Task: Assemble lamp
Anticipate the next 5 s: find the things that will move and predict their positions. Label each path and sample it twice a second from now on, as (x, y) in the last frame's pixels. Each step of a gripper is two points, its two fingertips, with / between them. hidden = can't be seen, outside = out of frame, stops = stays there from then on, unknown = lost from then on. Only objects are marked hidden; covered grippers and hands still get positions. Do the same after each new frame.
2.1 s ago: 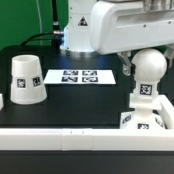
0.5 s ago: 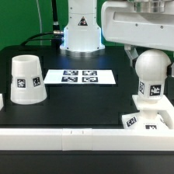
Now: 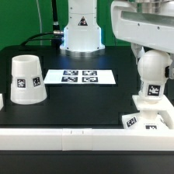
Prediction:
white lamp bulb: (154, 74) (156, 74) (151, 74) (153, 74) (154, 74) (154, 74) (153, 74) (149, 75) (149, 75) (150, 75) (151, 75)
gripper: (145, 66)/(169, 75) (150, 66)/(170, 75) (142, 64)/outside (138, 67)/outside (136, 71)/outside (137, 73)/(171, 64) (141, 76)/(159, 65) (146, 77)/(150, 65) (153, 78)/(143, 66) (160, 80)/(136, 68) (157, 78)/(138, 69)

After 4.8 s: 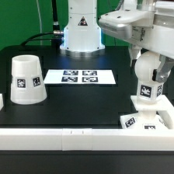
white lamp bulb: (152, 75) (150, 75) (149, 76) (149, 76) (149, 76) (148, 76) (148, 75) (151, 76) (153, 77) stops
gripper: (157, 78)/(138, 69) (153, 79)/(136, 69) (143, 78)/(141, 68) (139, 77)/(148, 69) (133, 76)/(156, 70) (130, 74)/(161, 71) (130, 72)/(164, 71) (139, 72)/(171, 75) (151, 71)/outside (155, 71)/outside (145, 71)/outside

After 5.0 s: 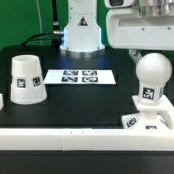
gripper: (145, 71)/outside (137, 72)/outside (137, 74)/(169, 66) (140, 77)/(161, 66) (155, 76)/(159, 65) (169, 78)/(156, 66) (169, 79)/(146, 67) (163, 79)/(143, 69) (158, 79)/(146, 69) (149, 79)/(154, 69) (144, 78)/(159, 70)

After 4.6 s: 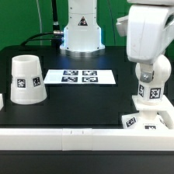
gripper: (148, 79)/(155, 69) (143, 77)/(161, 70) (139, 77)/(167, 72) (136, 75)/(170, 74) (136, 73)/(169, 75) (141, 71)/(168, 77) (144, 69)/(165, 77) (145, 68)/(169, 78) (142, 56)/outside (139, 54)/(172, 58) (106, 50)/(140, 49)

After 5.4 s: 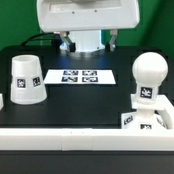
white lamp shade: (28, 80) (28, 80) (28, 80) (28, 80) (28, 80) (28, 80) (30, 79) (37, 76) (72, 59) (98, 22) (105, 16)
gripper: (74, 51)/(106, 50) (67, 49)/(99, 47) (45, 42)/(76, 40) (37, 45)/(67, 43) (29, 56)/(59, 54) (28, 65)/(58, 62) (41, 64)/(46, 64) (48, 63)/(49, 63) (85, 44)/(87, 44) outside outside

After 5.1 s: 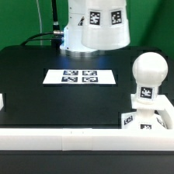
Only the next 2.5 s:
white lamp bulb: (149, 76) (149, 76) (149, 76) hidden (145, 77) (145, 77)
white lamp base: (145, 116) (145, 116) (145, 116) (145, 116) (142, 117) (140, 117)
white lamp shade: (105, 17) (141, 25) (151, 46) (149, 64) (145, 78) (144, 83)
gripper: outside outside (171, 22)/(172, 22) (168, 40)/(171, 40) (163, 46)/(166, 45) (140, 41)/outside

